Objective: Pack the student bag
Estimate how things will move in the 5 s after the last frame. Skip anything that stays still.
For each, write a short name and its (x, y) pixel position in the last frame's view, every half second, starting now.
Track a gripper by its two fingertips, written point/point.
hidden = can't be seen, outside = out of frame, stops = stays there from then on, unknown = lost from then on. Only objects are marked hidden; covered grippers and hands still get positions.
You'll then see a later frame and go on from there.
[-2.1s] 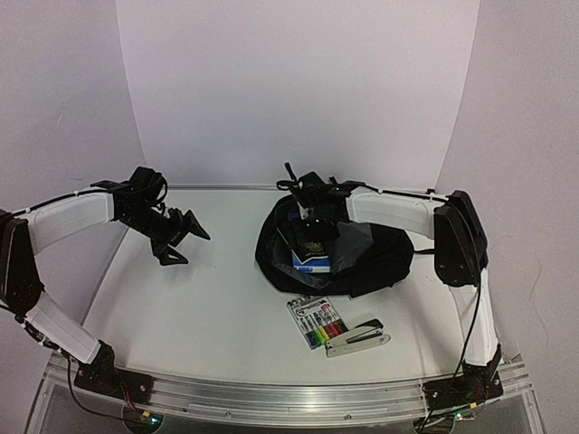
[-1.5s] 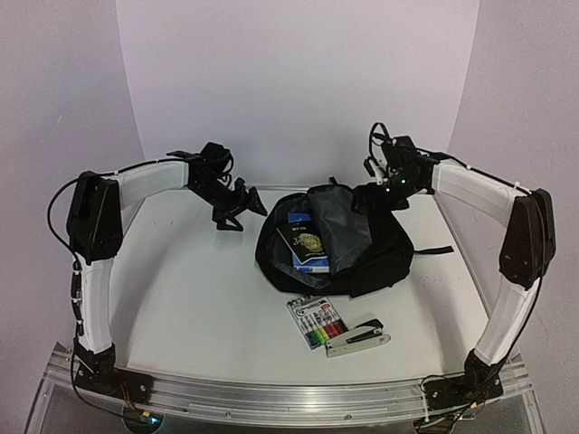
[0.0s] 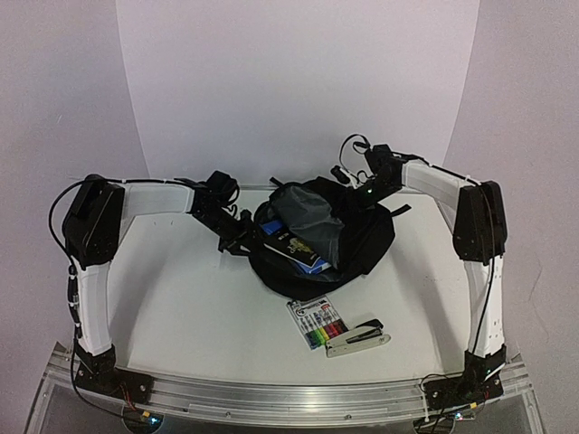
black notebook with gold lettering: (293, 247) (293, 249) (297, 253) (301, 256) (299, 256) (289, 256) (284, 257) hidden hidden hidden hidden
blue book: (297, 246) (296, 247) (298, 252) (302, 254) (301, 255) (295, 256) (289, 257) hidden hidden hidden hidden
left gripper: (252, 254)/(268, 244) (236, 238)/(248, 226) (234, 233)/(250, 219) (239, 225)/(254, 213) (238, 232)/(252, 219) (228, 243)/(243, 228) (221, 233)/(238, 218) (232, 229)/(245, 219) (249, 235)/(256, 230) (243, 237)/(255, 226) (226, 246)/(237, 235)
right gripper: (337, 216)/(334, 212) (311, 238)/(308, 235) (319, 266)/(317, 263) (342, 242)/(339, 238) (328, 230)/(326, 227) (281, 232)/(278, 228) (310, 225)/(304, 217) (345, 221)/(338, 212) (338, 225)/(331, 216) (298, 237)/(292, 227) (275, 251)/(269, 242)

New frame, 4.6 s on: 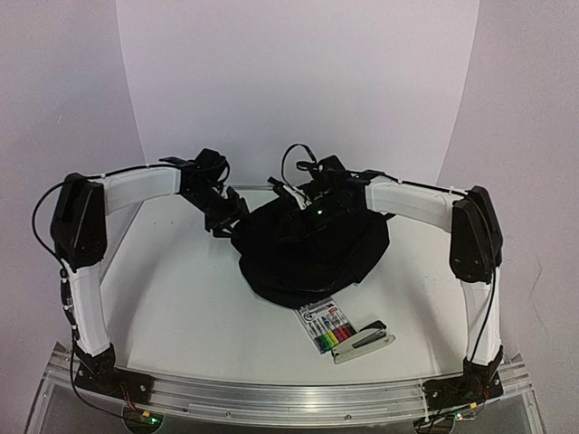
black backpack: (311, 243) (311, 243) (312, 243) (312, 243) (312, 243) (307, 243) (299, 242) (295, 243) (292, 243) stops
left gripper: (238, 237)/(252, 222) (222, 249)/(231, 240) (234, 248)/(245, 236) (243, 246)/(250, 235) (244, 242)/(247, 237) (238, 235)/(240, 233) (227, 228)/(229, 226) (244, 232)/(250, 230) (269, 239)/(281, 236) (285, 247)/(299, 244) (289, 253)/(301, 249)
right gripper: (282, 242)/(276, 232) (272, 254)/(266, 246) (272, 257)/(265, 249) (272, 257)/(266, 249) (260, 250)/(254, 242) (254, 249)/(248, 240) (257, 253)/(251, 243) (289, 255)/(282, 244) (331, 257)/(323, 245) (351, 260)/(342, 248) (345, 266)/(334, 255)

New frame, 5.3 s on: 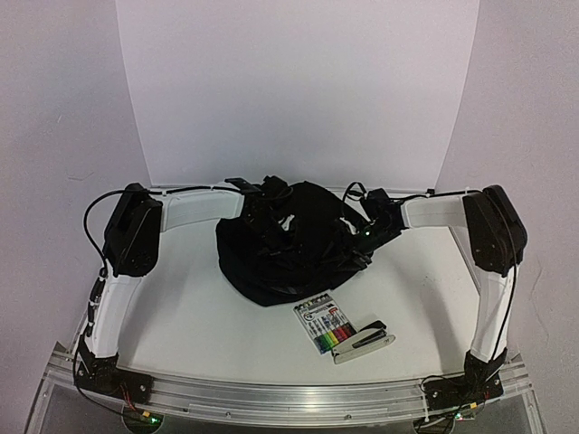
left gripper: (291, 257)/(302, 252) (301, 257)/(310, 251) (305, 256)/(313, 251) (306, 257)/(313, 252) (306, 258)/(311, 255) (300, 262)/(303, 259) (293, 258)/(296, 256) (300, 244)/(302, 241) (299, 241)/(302, 238) (305, 241)/(309, 238) (296, 245)/(299, 243)
right gripper: (340, 270)/(329, 259) (356, 254)/(347, 243) (356, 259)/(347, 250) (355, 259)/(346, 250) (353, 253)/(348, 247) (355, 248)/(351, 244) (360, 240)/(356, 236) (357, 234)/(353, 230) (348, 243)/(340, 235) (336, 257)/(330, 249) (334, 263)/(329, 258)

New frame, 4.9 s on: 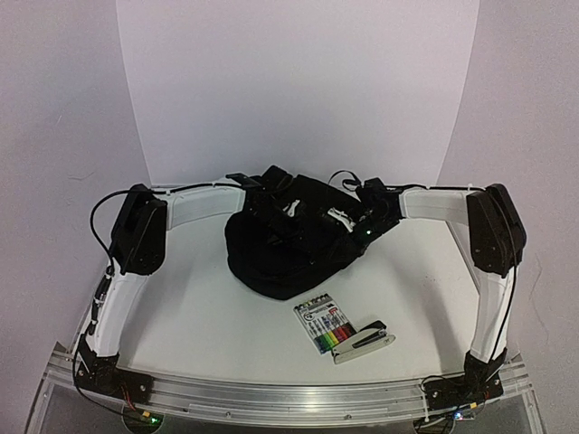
black backpack: (294, 234) (286, 235) (284, 235) (285, 235) (287, 235) (296, 235) (301, 234) (301, 234) (304, 233) (313, 230) (321, 228)
left gripper: (301, 244)/(305, 241) (277, 250)/(281, 247) (273, 253)/(279, 248) (270, 253)/(278, 245) (254, 261)/(266, 254) (238, 256)/(241, 253) (240, 244)/(243, 242) (259, 240)/(261, 237) (253, 241)/(256, 239) (257, 237)/(259, 235) (272, 231)/(273, 228)
right gripper: (331, 263)/(326, 258) (341, 262)/(337, 258) (331, 261)/(326, 254) (306, 269)/(300, 261) (313, 268)/(309, 264) (331, 262)/(328, 259) (330, 258)/(328, 253) (295, 258)/(292, 250) (297, 269)/(295, 265) (338, 258)/(335, 254) (328, 254)/(325, 249)

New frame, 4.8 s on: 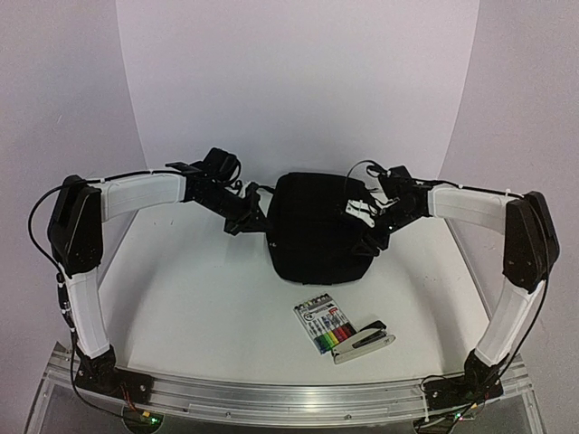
black backpack: (320, 228) (321, 229) (325, 230) (329, 232) (325, 232) (318, 232) (318, 232) (317, 233) (298, 232) stops
left gripper: (271, 231)/(272, 228) (273, 231)/(274, 228) (272, 227)/(274, 225) (269, 220)/(271, 218) (249, 212)/(256, 206) (230, 221)/(245, 208) (249, 242)/(261, 228) (262, 250)/(271, 241) (233, 222)/(246, 209) (210, 231)/(227, 213) (230, 243)/(243, 229)
right gripper: (353, 253)/(350, 248) (299, 256)/(297, 251) (300, 262)/(299, 258) (315, 267)/(314, 263) (287, 260)/(290, 253) (259, 240)/(267, 229) (301, 218)/(303, 210) (339, 204)/(337, 200) (336, 220)/(332, 214) (333, 208)/(328, 200) (349, 243)/(344, 236)

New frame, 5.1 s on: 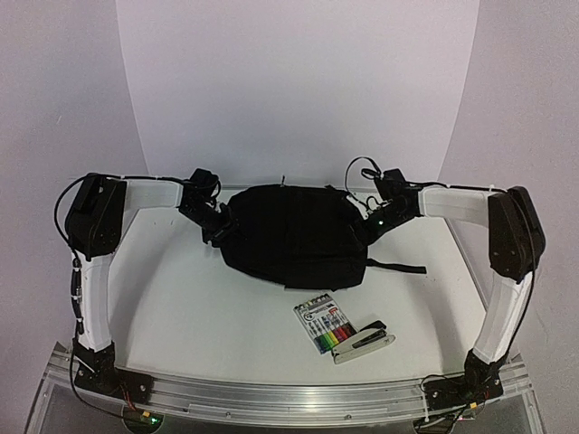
black backpack: (295, 235) (306, 241) (306, 241) (306, 241) (306, 241) (308, 241) (309, 241) (309, 241) (309, 240) (309, 240) (309, 230)
left gripper: (233, 244)/(245, 231) (242, 234)/(252, 226) (242, 234)/(252, 226) (242, 236)/(252, 226) (247, 240)/(260, 227) (261, 247)/(274, 236) (270, 237)/(282, 226) (280, 236)/(290, 227) (289, 241)/(295, 235) (288, 240)/(292, 236) (280, 254)/(284, 250)
right gripper: (351, 248)/(346, 241) (342, 247)/(337, 238) (318, 251)/(313, 242) (317, 246)/(312, 239) (310, 237)/(307, 232) (308, 234)/(305, 231) (309, 232)/(306, 228) (311, 228)/(308, 225) (312, 225)/(309, 221) (314, 217)/(311, 213) (315, 207)/(312, 203)

